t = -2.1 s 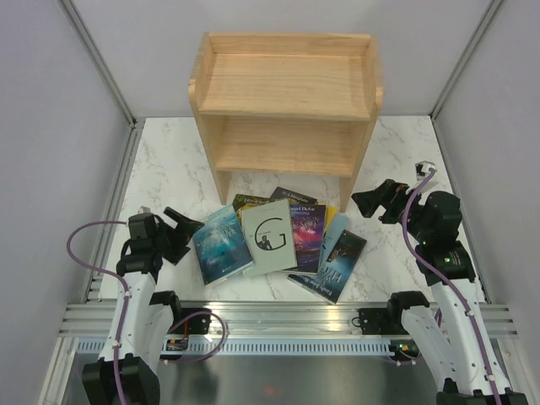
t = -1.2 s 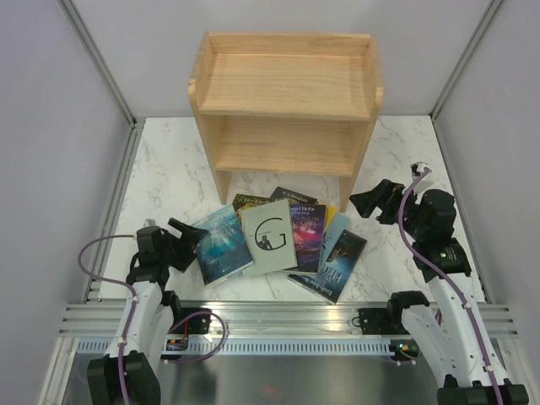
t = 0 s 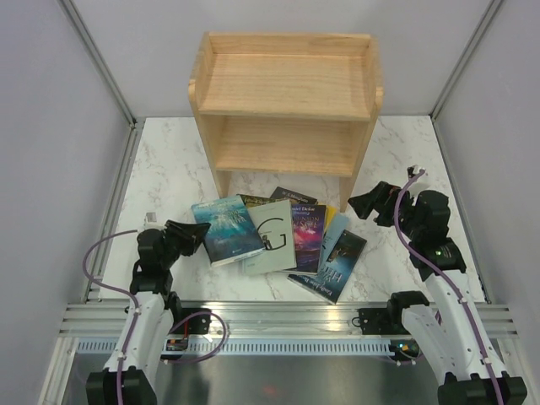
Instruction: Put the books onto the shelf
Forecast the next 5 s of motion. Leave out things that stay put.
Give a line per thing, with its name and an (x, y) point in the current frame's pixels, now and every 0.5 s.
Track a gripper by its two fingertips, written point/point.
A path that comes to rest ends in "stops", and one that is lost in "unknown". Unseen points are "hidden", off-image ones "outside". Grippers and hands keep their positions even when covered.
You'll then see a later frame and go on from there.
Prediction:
teal Jules Verne book: (228, 230) (219, 224) (223, 201) (225, 163) (234, 127) (241, 95) (241, 95) (241, 96) (236, 92) (234, 91) (241, 99)
pale green G book: (268, 237) (268, 237) (268, 237) (267, 237) (262, 236) (255, 235) (226, 236) (211, 237) stops
robot's left gripper: (207, 229)/(208, 225) (197, 216)/(199, 212) (201, 192)/(202, 189) (190, 131)/(189, 128) (213, 82)/(213, 77) (218, 82)/(218, 76) (218, 82)/(218, 76) (218, 83)/(218, 77) (216, 83)/(215, 77) (211, 93)/(208, 67) (187, 107)/(193, 81)
robot's right gripper: (350, 199)/(372, 204) (344, 200)/(362, 202) (344, 192)/(351, 187) (347, 187)/(348, 182) (339, 167)/(338, 164) (254, 163)/(268, 163) (258, 146)/(269, 144) (253, 140)/(260, 140) (253, 132)/(255, 133) (250, 133)/(252, 134) (267, 134)/(270, 137)

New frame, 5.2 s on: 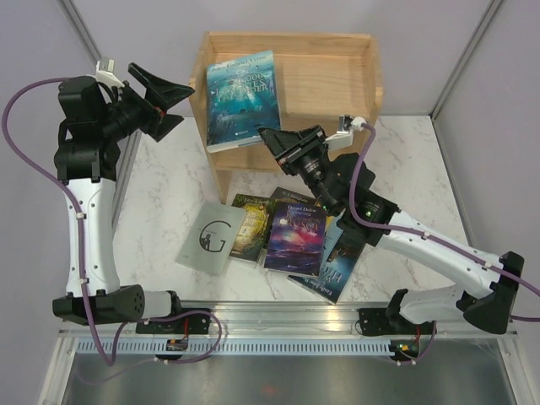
teal Jules Verne book: (243, 101) (239, 88) (238, 82) stops
robot's left gripper: (182, 115)/(191, 90) (175, 145)/(190, 124) (178, 175)/(194, 155) (177, 178)/(194, 159) (179, 186)/(196, 167) (178, 195)/(197, 176) (175, 218)/(196, 200) (173, 232)/(191, 211) (183, 236)/(198, 215) (193, 236)/(205, 215) (184, 225)/(198, 205)
robot's right gripper: (263, 128)/(265, 131) (252, 110)/(255, 115) (251, 95)/(258, 115) (251, 117)/(253, 121) (245, 116)/(246, 119) (239, 104)/(244, 118) (231, 186)/(247, 197) (230, 245)/(248, 252) (208, 253)/(226, 260) (216, 253)/(219, 254) (228, 254)/(231, 255)

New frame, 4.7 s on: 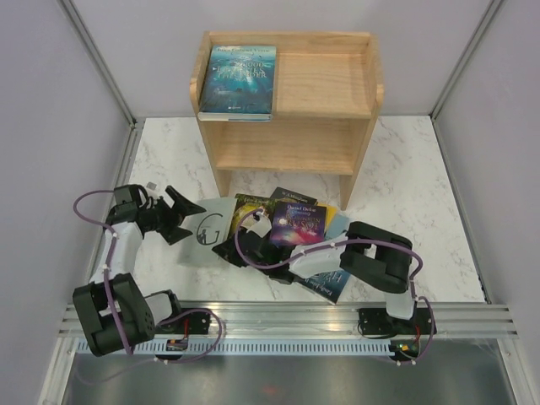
pale green G book: (208, 232) (224, 248) (210, 230) (255, 124) (281, 41) (240, 63) (232, 65) (237, 75) (238, 75) (233, 75) (230, 73)
robot's left gripper: (192, 231)/(204, 210) (181, 225)/(196, 206) (181, 226)/(196, 207) (182, 227)/(197, 208) (183, 226)/(198, 207) stops
robot's right gripper: (216, 248)/(219, 249) (245, 251)/(249, 251) (245, 219)/(248, 220) (280, 90)/(281, 94) (331, 39)/(332, 45) (279, 60)/(280, 65) (264, 68)/(265, 72) (258, 69)/(267, 96) (277, 76)/(288, 100) (267, 86)/(270, 90) (264, 77)/(275, 95)

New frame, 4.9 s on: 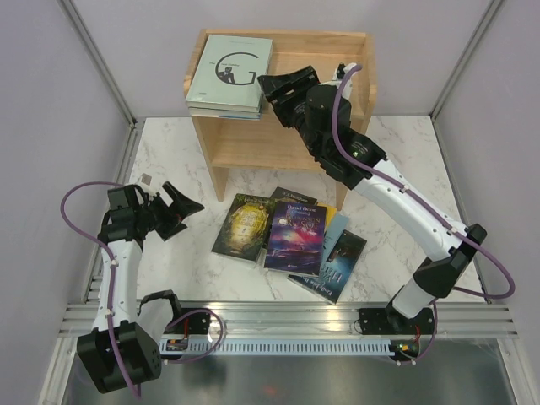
purple Robinson Crusoe book: (296, 238) (296, 238) (296, 238) (298, 237) (301, 236) (299, 237) (292, 231) (284, 224) (285, 219) (294, 213) (303, 208)
black Maugham book: (285, 222) (285, 222) (285, 222) (282, 221) (276, 219) stops
yellow book: (303, 231) (303, 231) (303, 231) (300, 231) (294, 229) stops
robot's left gripper: (186, 225)/(202, 207) (217, 237)/(235, 226) (253, 244)/(271, 235) (276, 241)/(292, 234) (289, 243)/(297, 237) (303, 254)/(304, 252) (291, 245)/(292, 243) (286, 238)/(288, 236) (287, 230)/(288, 229) (298, 227)/(298, 225) (296, 224)/(305, 217)
robot's right gripper: (263, 76)/(273, 93) (348, 158)/(363, 174) (323, 234)/(344, 245) (317, 238)/(331, 244) (320, 236)/(329, 242) (319, 240)/(329, 246) (326, 234)/(341, 244) (324, 233)/(330, 239) (316, 235)/(322, 243) (311, 233)/(313, 238) (319, 230)/(319, 231)

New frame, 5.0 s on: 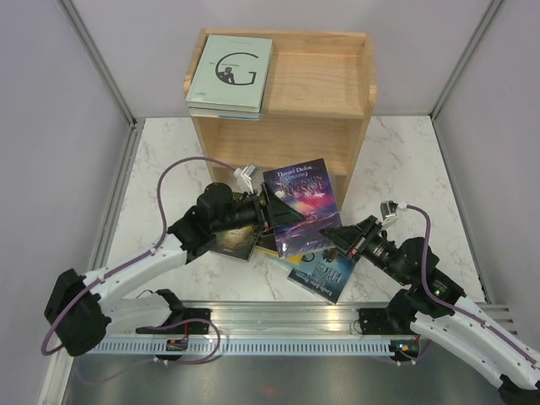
purple Robinson Crusoe book: (304, 208) (316, 185) (320, 137) (323, 120) (326, 104) (328, 92) (327, 92) (327, 90) (323, 84) (324, 83) (328, 83)
robot's left gripper: (292, 224)/(303, 217) (232, 224)/(250, 221) (222, 236)/(242, 233) (220, 240)/(241, 237) (221, 243)/(242, 240) (221, 244)/(242, 241) (222, 245)/(243, 242) (224, 245)/(246, 241) stops
robot's right gripper: (320, 230)/(320, 232) (332, 211)/(333, 213) (337, 169)/(338, 171) (323, 124)/(325, 128) (341, 97)/(343, 110) (356, 101)/(356, 129) (349, 121)/(349, 134) (348, 119)/(347, 126) (328, 115)/(328, 121) (325, 110)/(324, 117) (334, 106)/(338, 123)

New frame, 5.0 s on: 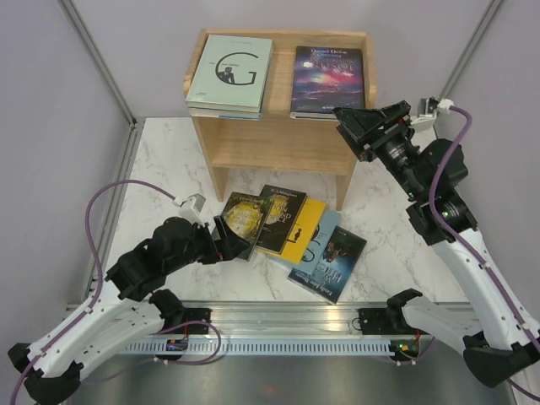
green and gold Alice book: (239, 226) (239, 226) (238, 226) (239, 226) (241, 226) (243, 224) (244, 219) (241, 221) (235, 222) (227, 220) (224, 217)
robot's left gripper: (226, 247)/(249, 243) (211, 226)/(230, 212) (210, 228)/(228, 213) (213, 229)/(229, 213) (218, 233)/(233, 217) (214, 225)/(229, 213) (221, 215)/(229, 211) (229, 218)/(229, 217) (226, 217)/(226, 217) (216, 218)/(216, 217) (214, 213)/(214, 212)
robot's right gripper: (336, 108)/(340, 125) (267, 197)/(282, 203) (246, 231)/(263, 240) (232, 242)/(248, 252) (239, 249)/(242, 251) (249, 251)/(251, 252) (248, 252)/(249, 253) (243, 258)/(245, 259) (253, 253)/(260, 257) (237, 256)/(242, 258) (240, 249)/(241, 249)

